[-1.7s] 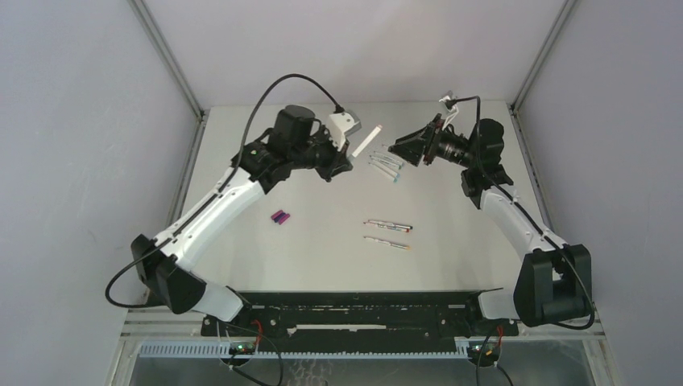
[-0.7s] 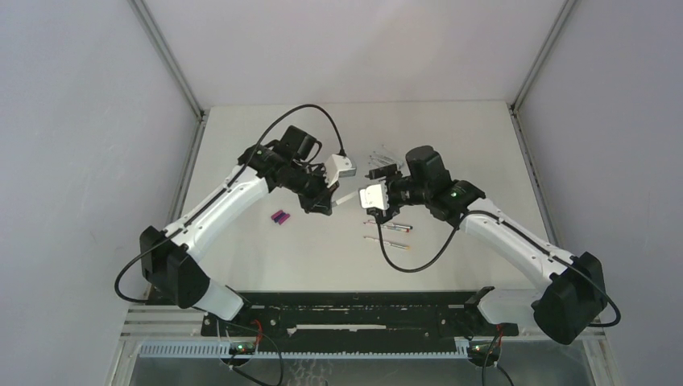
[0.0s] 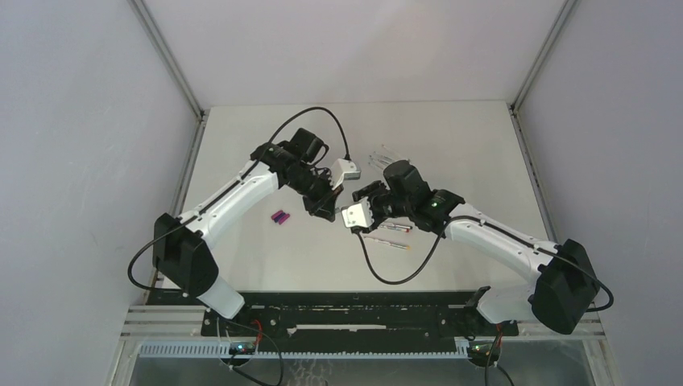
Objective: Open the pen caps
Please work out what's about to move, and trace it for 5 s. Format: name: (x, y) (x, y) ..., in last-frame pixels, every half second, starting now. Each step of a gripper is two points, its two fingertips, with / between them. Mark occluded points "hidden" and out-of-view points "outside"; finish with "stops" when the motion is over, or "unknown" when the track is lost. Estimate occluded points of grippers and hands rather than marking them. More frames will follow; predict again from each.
white marker pen: (354, 207) (352, 207) (349, 207) (347, 204) (350, 204) (350, 201) (351, 200) (356, 198) (364, 195) (377, 195) (377, 195)
grey-blue pen cap: (337, 210) (335, 209) (332, 208) (330, 205) (333, 206) (333, 203) (334, 202) (330, 203) (321, 202) (299, 189) (279, 178)
robot's left gripper: (334, 218)/(334, 218) (334, 221)/(334, 221) (329, 217)/(329, 217) (327, 211)/(327, 211) (331, 213)/(331, 213) (330, 209)/(330, 209) (330, 208)/(330, 208) (329, 204)/(329, 204) (317, 215)/(317, 215) (294, 192)/(294, 192) (267, 183)/(267, 183)
robot's right gripper: (357, 212)/(352, 196) (354, 208)/(353, 205) (352, 203)/(351, 200) (350, 198)/(349, 195) (354, 199)/(353, 196) (354, 196)/(353, 193) (353, 194)/(352, 191) (354, 189)/(353, 186) (374, 192)/(373, 189) (383, 200)/(382, 197) (383, 199)/(382, 196)

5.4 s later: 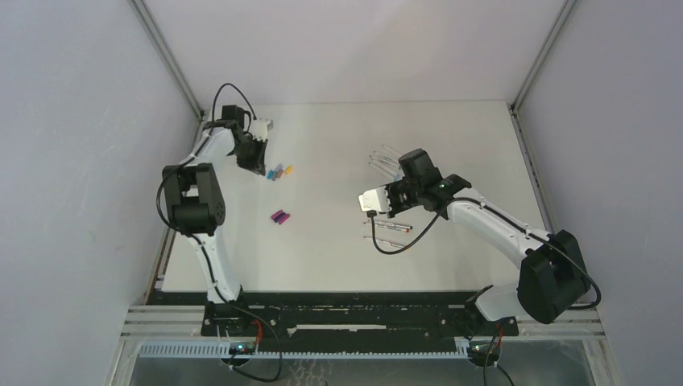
robot's left gripper: (264, 173)/(264, 173) (267, 172)/(267, 172) (267, 173)/(269, 173) (265, 173)/(270, 173) (255, 163)/(270, 163) (240, 173)/(266, 178) (234, 188)/(262, 197) (234, 187)/(262, 197) (234, 187)/(262, 196) (230, 186)/(259, 196) (211, 179)/(244, 186)
robot's right gripper: (383, 200)/(382, 196) (382, 200)/(381, 197) (382, 200)/(381, 196) (380, 196)/(380, 193) (379, 185)/(380, 182) (382, 184)/(383, 181) (382, 179)/(383, 177) (383, 179)/(385, 176) (381, 179)/(384, 174) (379, 163)/(398, 139) (440, 138)/(473, 128)

